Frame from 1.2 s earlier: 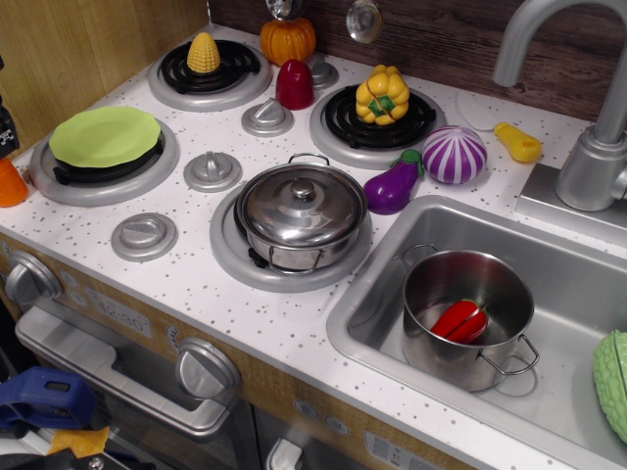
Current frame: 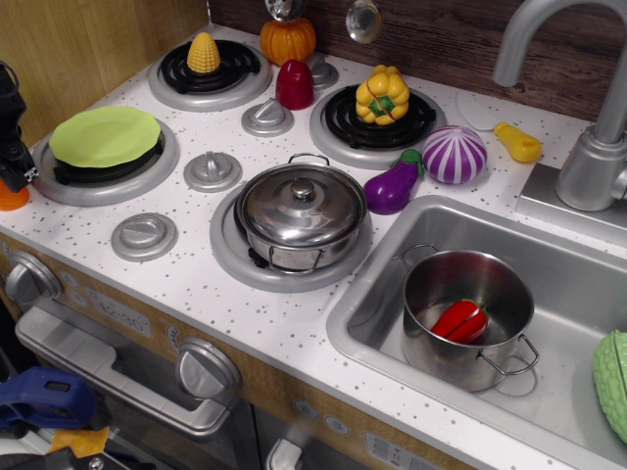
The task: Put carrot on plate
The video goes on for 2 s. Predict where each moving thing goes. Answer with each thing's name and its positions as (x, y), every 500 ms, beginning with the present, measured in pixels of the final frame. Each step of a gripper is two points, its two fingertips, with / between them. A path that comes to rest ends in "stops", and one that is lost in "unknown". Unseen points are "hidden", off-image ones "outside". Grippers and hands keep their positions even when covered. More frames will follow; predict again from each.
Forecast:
orange toy carrot: (8, 182) (4, 169) (7, 139) (43, 112) (89, 97)
black robot gripper: (17, 191)/(2, 176) (10, 176)/(1, 162) (16, 145)/(5, 131) (56, 121)/(39, 107) (101, 106)/(85, 92)

